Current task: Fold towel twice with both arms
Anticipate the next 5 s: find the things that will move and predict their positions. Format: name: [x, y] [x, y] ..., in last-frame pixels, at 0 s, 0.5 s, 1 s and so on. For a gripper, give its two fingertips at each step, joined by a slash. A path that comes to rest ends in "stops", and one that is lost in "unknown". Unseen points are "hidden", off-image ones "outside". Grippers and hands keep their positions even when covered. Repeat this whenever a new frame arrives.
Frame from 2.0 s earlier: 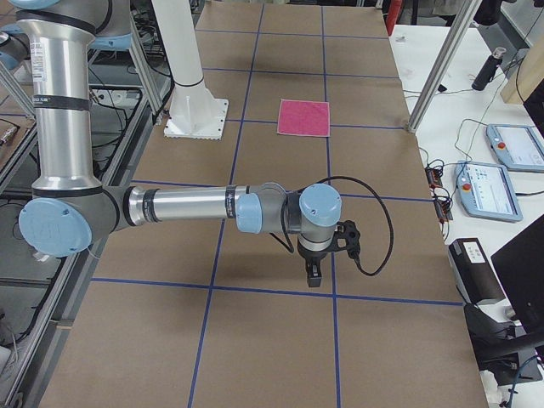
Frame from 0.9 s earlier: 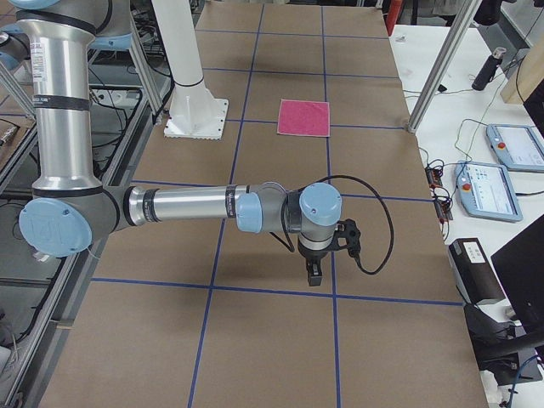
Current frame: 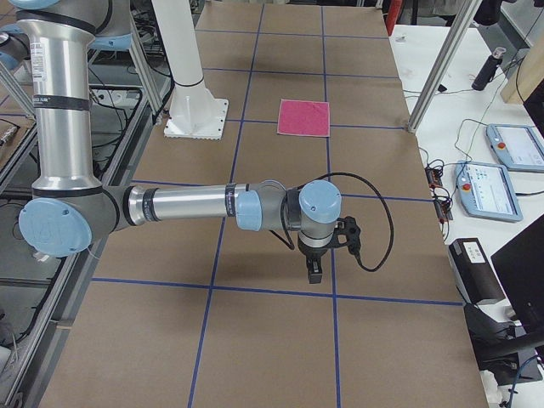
robot's left gripper: outside outside outside outside outside/[322, 6] [316, 33]/[314, 40] [304, 59]/[305, 64] [297, 80]/[300, 83] [290, 92]/[293, 96] [288, 96]/[291, 100] [286, 99]/[289, 102]
robot's right gripper: [309, 245]/[313, 276] [309, 245]/[313, 275] [314, 241]/[318, 271] [333, 220]/[335, 249] [343, 182]/[344, 207] [339, 154]/[337, 176] [328, 139]/[327, 160] [321, 128]/[319, 150] [315, 127]/[313, 148] stops

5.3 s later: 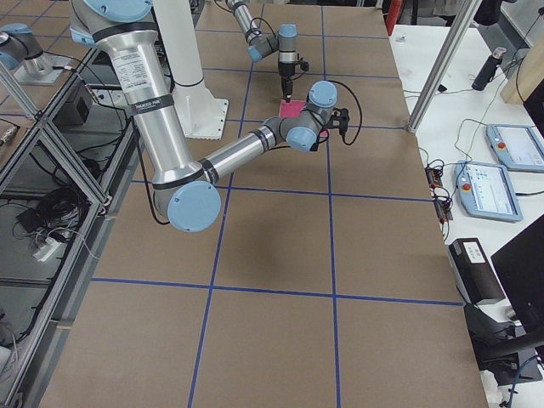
robot's left gripper: [285, 99]/[287, 102] [283, 98]/[285, 100] [283, 98]/[286, 101] [283, 98]/[285, 101] [283, 98]/[285, 101] [283, 100]/[284, 102] [283, 101]/[283, 101] [282, 98]/[282, 98] [284, 98]/[284, 98] [293, 97]/[293, 97] [296, 96]/[296, 96]
robot's right gripper: [314, 125]/[313, 146] [314, 125]/[313, 146] [314, 125]/[313, 146] [314, 125]/[313, 146] [314, 125]/[313, 146] [314, 125]/[313, 146] [314, 125]/[313, 146] [312, 124]/[309, 145] [303, 116]/[299, 135] [298, 115]/[294, 134] [296, 114]/[291, 132]

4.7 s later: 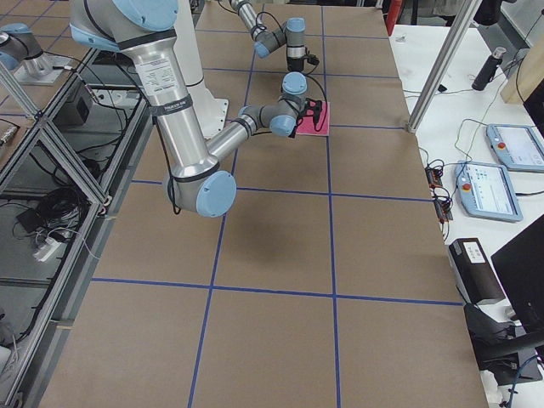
robot's left gripper: [295, 97]/[295, 97] [296, 96]/[296, 96] [296, 96]/[296, 96] [296, 97]/[296, 97] [296, 96]/[296, 96] [296, 96]/[296, 96] [296, 97]/[296, 97] [296, 97]/[296, 97] [297, 97]/[297, 97] [300, 95]/[300, 95] [309, 94]/[309, 94]
robot's right gripper: [297, 115]/[293, 134] [296, 114]/[289, 131] [293, 110]/[282, 125] [290, 114]/[277, 127] [286, 116]/[273, 128] [285, 118]/[273, 129] [284, 120]/[274, 129] [280, 124]/[278, 125] [283, 124]/[283, 124] [293, 124]/[293, 124] [304, 122]/[304, 122]

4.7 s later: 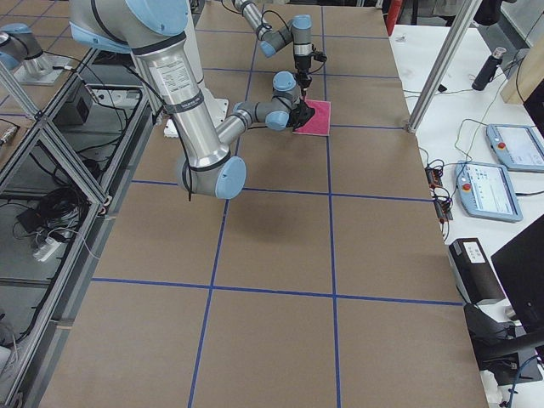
robot's left gripper: [303, 94]/[303, 94] [311, 93]/[311, 93] [314, 94]/[314, 94] [319, 95]/[319, 95] [321, 95]/[321, 95] [322, 96]/[322, 96] [322, 96]/[322, 96] [321, 96]/[323, 97] [318, 92]/[328, 96] [323, 87]/[333, 90] [331, 70]/[341, 74]
robot's right gripper: [298, 123]/[298, 123] [308, 122]/[308, 122] [314, 122]/[314, 122] [315, 121]/[315, 121] [318, 123]/[318, 123] [320, 123]/[320, 123] [320, 123]/[320, 123] [323, 123]/[322, 124] [330, 115]/[319, 128] [326, 112]/[314, 126] [320, 116]/[309, 130]

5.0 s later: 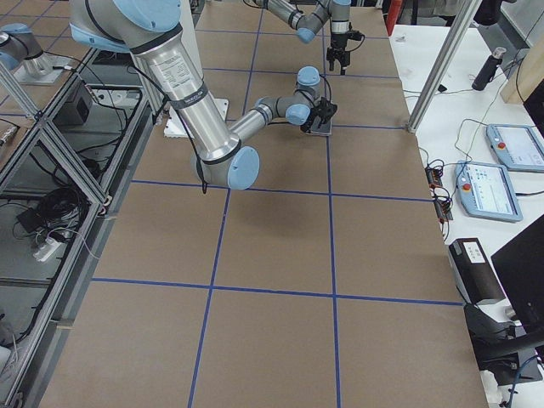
pink and grey towel: [319, 118] [319, 118] [319, 118] [318, 118] [314, 117] [302, 116] [291, 116] [290, 113] stops
robot's left gripper: [331, 70]/[341, 74] [331, 68]/[341, 72] [331, 68]/[341, 72] [331, 68]/[341, 71] [332, 67]/[342, 71] [332, 66]/[343, 70] [331, 66]/[341, 69] [329, 66]/[340, 70] [329, 66]/[339, 70] [329, 66]/[339, 70] [319, 66]/[327, 69]
robot's right gripper: [320, 116]/[309, 130] [314, 118]/[304, 132] [313, 123]/[304, 134] [310, 128]/[308, 131] [306, 127]/[306, 127] [293, 117]/[293, 117] [273, 100]/[273, 100] [276, 91]/[276, 91] [279, 86]/[277, 90] [286, 76]/[278, 91] [306, 87]/[298, 105]

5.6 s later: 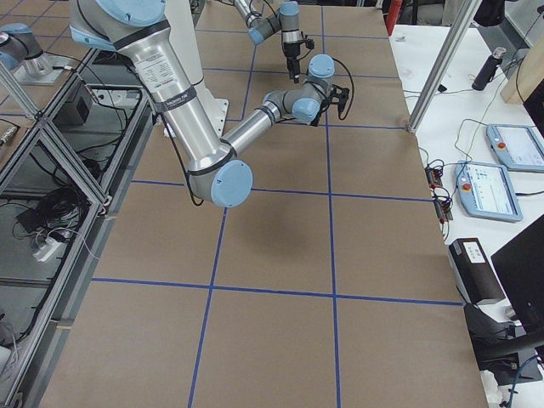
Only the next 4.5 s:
robot's left gripper: [293, 77]/[297, 81] [280, 87]/[283, 92] [276, 91]/[279, 96] [275, 93]/[277, 98] [273, 96]/[274, 99] [273, 98]/[274, 99] [273, 99]/[273, 99] [284, 97]/[284, 97] [304, 97]/[304, 98] [314, 96]/[314, 96]

